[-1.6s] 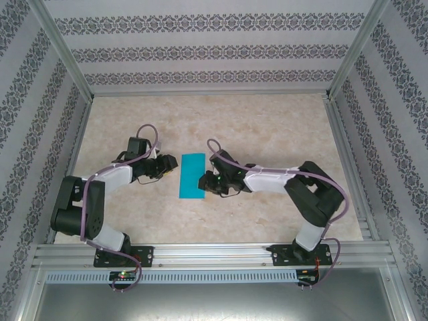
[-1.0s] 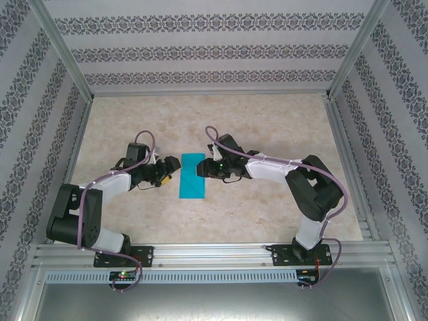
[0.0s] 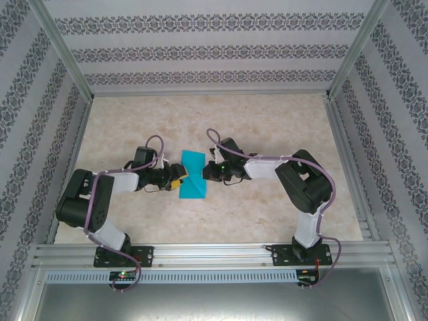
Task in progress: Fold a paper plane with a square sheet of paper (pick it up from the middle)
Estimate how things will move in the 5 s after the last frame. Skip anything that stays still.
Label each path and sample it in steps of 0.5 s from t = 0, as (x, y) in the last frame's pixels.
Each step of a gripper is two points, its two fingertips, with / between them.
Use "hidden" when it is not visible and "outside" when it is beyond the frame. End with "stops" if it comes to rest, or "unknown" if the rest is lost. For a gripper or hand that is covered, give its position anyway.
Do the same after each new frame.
teal paper sheet: (193, 175) (193, 175) (193, 174) (183, 153) (182, 153) (184, 158) (191, 163) (202, 167) (209, 170) stops
robot's left gripper: (183, 181)/(189, 175) (188, 180)/(193, 176) (192, 176)/(193, 175) (184, 153)/(185, 153) (176, 150)/(177, 150) (199, 165)/(200, 167) (207, 174)/(212, 178) (228, 162)/(243, 167) (172, 160)/(191, 153) (149, 161)/(169, 150) (149, 162)/(169, 152)
robot's right gripper: (203, 177)/(204, 177) (202, 175)/(203, 175) (206, 164)/(215, 167) (231, 142)/(250, 149) (248, 146)/(267, 155) (259, 146)/(277, 157) (257, 150)/(275, 161) (256, 146)/(273, 157) (212, 155)/(217, 157) (183, 181)/(185, 181) (186, 187)/(187, 188)

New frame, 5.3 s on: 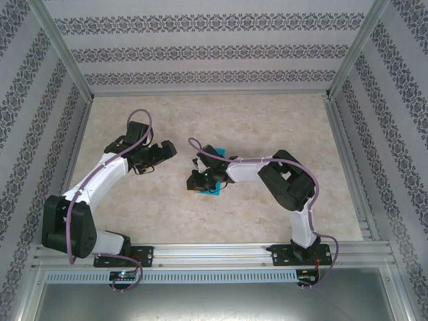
robot's left gripper: (152, 164)/(172, 153) (181, 166)/(193, 160) (203, 166)/(206, 165) (200, 173)/(202, 172) stops
robot's right gripper: (189, 188)/(190, 189) (207, 162)/(215, 165) (219, 167)/(230, 173) (220, 169)/(230, 175) (214, 184)/(224, 189) (212, 189)/(221, 193) (212, 188)/(217, 192) (218, 190)/(220, 191) (219, 189)/(220, 190) (219, 190)/(220, 191) (211, 180)/(211, 180)

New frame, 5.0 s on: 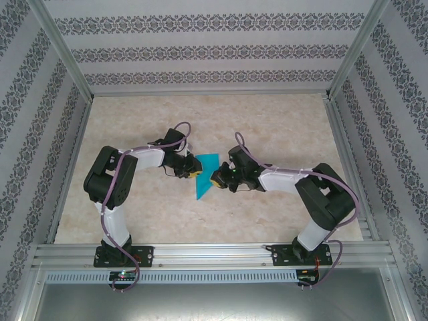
robot's left gripper: (199, 174)/(202, 172) (201, 164)/(204, 163) (199, 169)/(202, 168) (199, 169)/(202, 168) (199, 169)/(202, 168) (199, 169)/(202, 168) (199, 169)/(202, 168) (199, 169)/(202, 168) (197, 168)/(202, 166) (182, 160)/(189, 156) (183, 170)/(188, 167)
robot's right gripper: (211, 180)/(211, 180) (205, 180)/(205, 180) (205, 180)/(205, 180) (206, 180)/(206, 180) (206, 181)/(206, 181) (205, 181)/(205, 181) (204, 181)/(204, 181) (204, 181)/(204, 181) (203, 180)/(204, 181) (199, 177)/(204, 182) (201, 179)/(204, 182)

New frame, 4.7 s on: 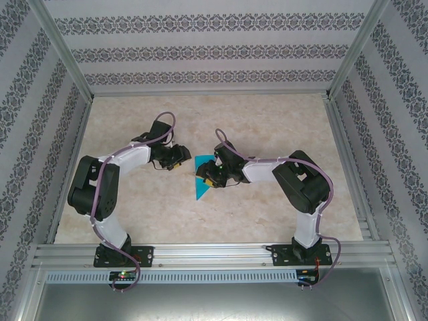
robot's left gripper: (181, 164)/(189, 159) (189, 175)/(191, 174) (197, 182)/(198, 182) (197, 181)/(198, 181) (197, 181)/(198, 181) (197, 180)/(198, 179) (202, 181)/(203, 181) (204, 191)/(204, 191) (203, 193)/(204, 192) (200, 197)/(201, 197) (193, 202)/(194, 202)
robot's right gripper: (198, 176)/(204, 182) (204, 182)/(204, 182) (204, 182)/(204, 182) (206, 182)/(206, 182) (207, 181)/(207, 181) (210, 184)/(210, 184) stops

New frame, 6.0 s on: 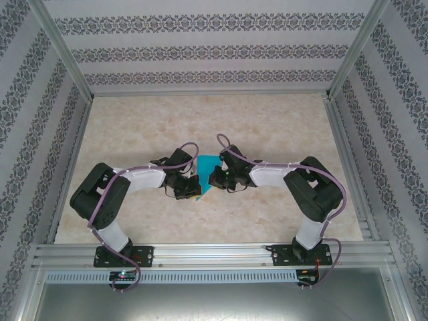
robot's left gripper: (200, 195)/(200, 195) (200, 196)/(200, 195) (199, 196)/(199, 196) (202, 186)/(203, 186) (199, 193)/(200, 193) (200, 195)/(201, 195) (200, 196)/(200, 196) (201, 184)/(207, 183) (200, 180)/(203, 180) (200, 183)/(200, 183) (200, 183)/(200, 183)
robot's right gripper: (210, 183)/(210, 183) (206, 185)/(206, 185) (222, 176)/(222, 176) (224, 169)/(225, 169) (207, 184)/(207, 184) (207, 185)/(207, 185) (217, 176)/(217, 176) (226, 159)/(233, 163) (221, 170)/(230, 175) (217, 174)/(225, 179) (214, 174)/(221, 179)

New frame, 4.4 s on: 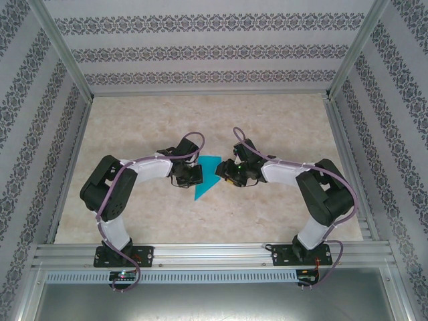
teal paper sheet: (207, 174) (207, 174) (207, 174) (207, 174) (207, 173) (207, 173) (217, 161) (226, 164) (229, 171) stops
robot's left gripper: (199, 183)/(200, 183) (200, 183)/(200, 183) (200, 183)/(200, 183) (197, 182)/(201, 180) (194, 176)/(200, 174) (187, 173)/(197, 169) (176, 166)/(194, 159) (178, 163)/(196, 160) (198, 167)/(214, 174) (213, 174)/(224, 185) (219, 180)/(224, 187)
robot's right gripper: (218, 174)/(226, 179) (214, 174)/(222, 179) (212, 175)/(219, 180) (208, 172)/(212, 175) (207, 175)/(211, 178) (207, 177)/(209, 178) (216, 165)/(216, 165) (225, 164)/(225, 164) (228, 172)/(228, 172) (230, 174)/(230, 175) (229, 175)/(230, 176)

